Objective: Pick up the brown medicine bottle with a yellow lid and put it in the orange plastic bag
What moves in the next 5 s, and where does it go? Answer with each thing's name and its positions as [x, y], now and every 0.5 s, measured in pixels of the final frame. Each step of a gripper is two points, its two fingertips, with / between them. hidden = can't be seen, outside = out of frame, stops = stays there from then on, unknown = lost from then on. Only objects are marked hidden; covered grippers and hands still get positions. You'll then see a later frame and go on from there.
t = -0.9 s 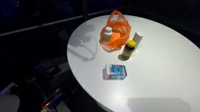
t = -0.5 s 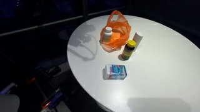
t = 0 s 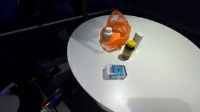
brown medicine bottle with yellow lid: [128, 50] [128, 50] [128, 50] [128, 50] [128, 50] [128, 50] [128, 50] [128, 50] [128, 50] [129, 50] [133, 47]
gripper: outside outside [93, 7]/[81, 5] [111, 27]/[100, 22] [128, 38]/[117, 29] [135, 34]/[123, 25] [139, 37]/[128, 29] [135, 47]/[125, 38] [135, 50]/[126, 41] [134, 50]/[127, 43] [138, 43]/[134, 39]

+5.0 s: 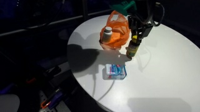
brown medicine bottle with yellow lid: [133, 47] [136, 25] [126, 14] [115, 15] [115, 16] [115, 20] [114, 26] [113, 32] [112, 34] stops
orange plastic bag: [116, 32] [116, 32] [116, 32] [116, 32] [116, 32] [113, 35] [110, 37] [108, 40] stops
white pill bottle with yellow label: [107, 35] [107, 35] [107, 35] [107, 35] [108, 35] [108, 36] [108, 40] [107, 44] stops
gripper: [138, 43]/[134, 39] [144, 18]/[138, 15] [131, 6]/[126, 3] [116, 13]/[112, 10] [118, 13]/[115, 9] [119, 15]/[116, 12] [117, 23]/[114, 20] [115, 29]/[113, 26] [118, 27]/[114, 23] [128, 22]/[118, 18] [130, 14]/[116, 9]

